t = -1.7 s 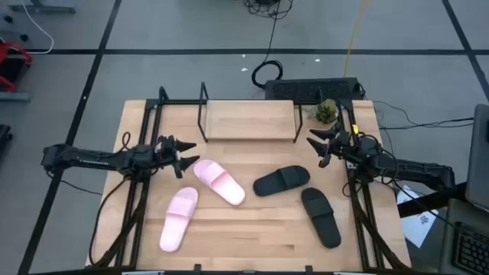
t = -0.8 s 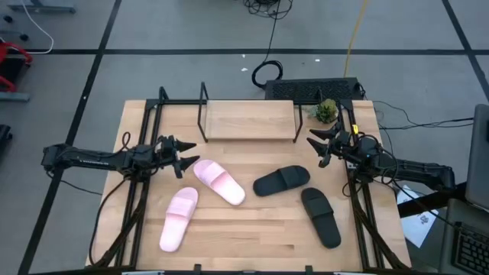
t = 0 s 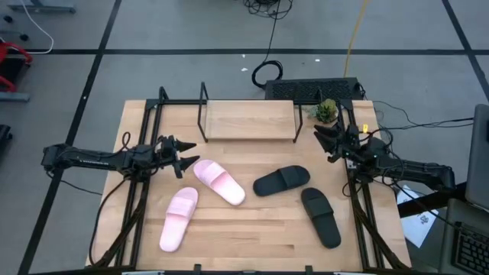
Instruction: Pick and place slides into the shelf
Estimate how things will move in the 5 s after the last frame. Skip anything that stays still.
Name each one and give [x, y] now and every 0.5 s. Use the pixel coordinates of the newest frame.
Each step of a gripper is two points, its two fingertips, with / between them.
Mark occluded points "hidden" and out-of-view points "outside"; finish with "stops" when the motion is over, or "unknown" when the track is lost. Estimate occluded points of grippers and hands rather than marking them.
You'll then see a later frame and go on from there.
robot's left gripper: [197, 146]/[200, 158] [191, 134]/[191, 143] [182, 128]/[175, 138] [166, 136]/[152, 150] [132, 106]/[124, 120] [134, 111]/[131, 124] [136, 113]/[133, 125] [153, 134]/[156, 145] [156, 138]/[160, 148] [157, 139]/[160, 149] [157, 182]/[162, 195]
robot's right gripper: [311, 135]/[312, 129] [335, 119]/[333, 114] [332, 120]/[329, 112] [291, 139]/[287, 127] [230, 166]/[229, 153] [225, 181]/[223, 171] [225, 183]/[224, 174] [224, 176]/[224, 167] [223, 181]/[223, 172] [221, 175]/[221, 166] [220, 171]/[221, 162]

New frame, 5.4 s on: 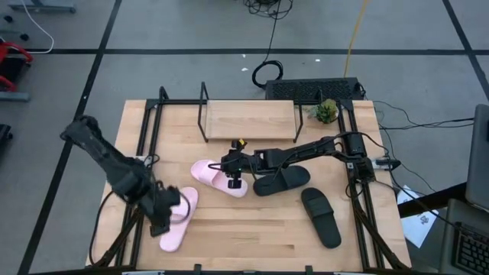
pink slide sandal: [179, 219] [179, 219] [179, 219] [179, 219] [179, 219] [178, 220] [178, 218] [192, 194] [226, 132] [231, 114] [226, 112]
robot's left gripper: [166, 210]/[169, 227] [165, 209]/[170, 225] [171, 208]/[178, 223] [175, 205]/[180, 221] [178, 199]/[183, 215] [178, 202]/[181, 212] [171, 208]/[171, 208] [190, 179]/[190, 179] [225, 114]/[225, 115] [233, 99]/[233, 99] [222, 101]/[222, 101]
robot's right gripper: [221, 167]/[221, 158] [220, 157]/[221, 148] [221, 153]/[222, 143] [224, 155]/[226, 146] [228, 158]/[229, 149] [228, 158]/[229, 149] [227, 153]/[229, 144] [229, 120]/[234, 112] [276, 77]/[286, 70] [291, 73]/[302, 66] [282, 78]/[292, 71]

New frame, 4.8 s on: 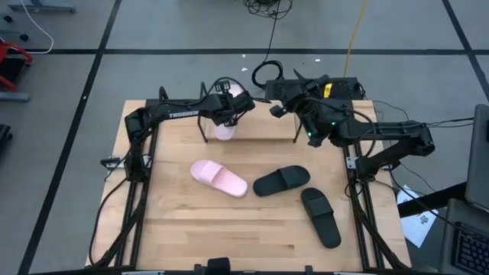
pink slide sandal: [228, 112] [222, 114] [218, 116] stops
robot's left gripper: [227, 98]/[227, 98] [220, 101]/[220, 101] [217, 103]/[217, 103] [217, 107]/[217, 107] [217, 106]/[217, 106] [217, 105]/[218, 110] [217, 104]/[220, 113] [215, 104]/[218, 113] [218, 120]/[223, 130] [206, 171]/[208, 184] [187, 188]/[195, 198]
robot's right gripper: [284, 77]/[294, 70] [282, 77]/[292, 71] [282, 77]/[292, 71] [282, 77]/[292, 71] [282, 77]/[292, 71] [282, 77]/[292, 71] [282, 77]/[292, 71] [282, 77]/[292, 71] [282, 77]/[292, 71] [272, 84]/[282, 77] [245, 162]/[245, 151]

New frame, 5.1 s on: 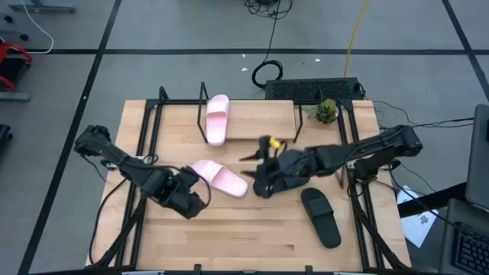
robot's left gripper: [185, 189]/[194, 198] [169, 189]/[179, 195] [185, 182]/[195, 190] [193, 182]/[201, 189] [188, 175]/[197, 181] [180, 170]/[189, 174] [179, 167]/[189, 170] [179, 164]/[189, 168] stops
robot's right gripper: [240, 171]/[239, 160] [222, 175]/[221, 165] [220, 169]/[219, 159] [229, 157]/[229, 146] [236, 167]/[235, 157] [220, 179]/[217, 170] [219, 177]/[215, 170] [219, 179]/[216, 172] [222, 176]/[218, 170] [219, 179]/[214, 173] [214, 175]/[211, 169]

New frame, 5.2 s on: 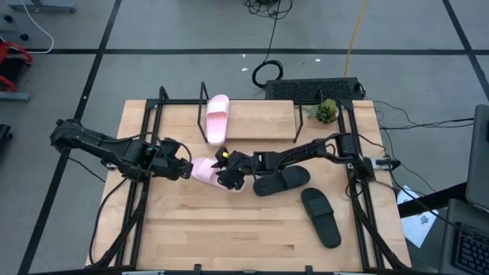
pink slide sandal: [216, 175] [217, 175] [217, 175] [217, 175] [217, 174] [219, 169] [232, 150] [235, 120] [236, 103] stops
robot's left gripper: [179, 161]/[189, 165] [179, 160]/[189, 165] [179, 160]/[189, 164] [178, 159]/[188, 163] [178, 157]/[188, 161] [178, 157]/[188, 161] [177, 156]/[186, 161] [177, 156]/[186, 161] [175, 156]/[185, 161] [169, 154]/[179, 160] [166, 149]/[176, 153]
robot's right gripper: [214, 173]/[211, 167] [215, 169]/[212, 163] [216, 172]/[213, 166] [214, 170]/[211, 164] [208, 167]/[206, 162] [211, 159]/[211, 159] [223, 154]/[223, 154] [242, 105]/[242, 105] [236, 93]/[236, 93] [240, 90]/[240, 90] [237, 95]/[237, 95]

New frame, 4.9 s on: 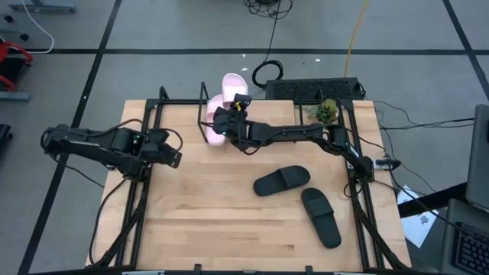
pink slide sandal: [235, 104] [236, 112] [236, 118] stops
robot's right gripper: [237, 94]/[237, 94] [238, 99]/[238, 99] [242, 103]/[242, 103] [241, 107]/[241, 107] [241, 105]/[241, 105] [241, 107]/[241, 107] [241, 108]/[241, 108] [238, 114]/[238, 113] [237, 118]/[239, 112] stops

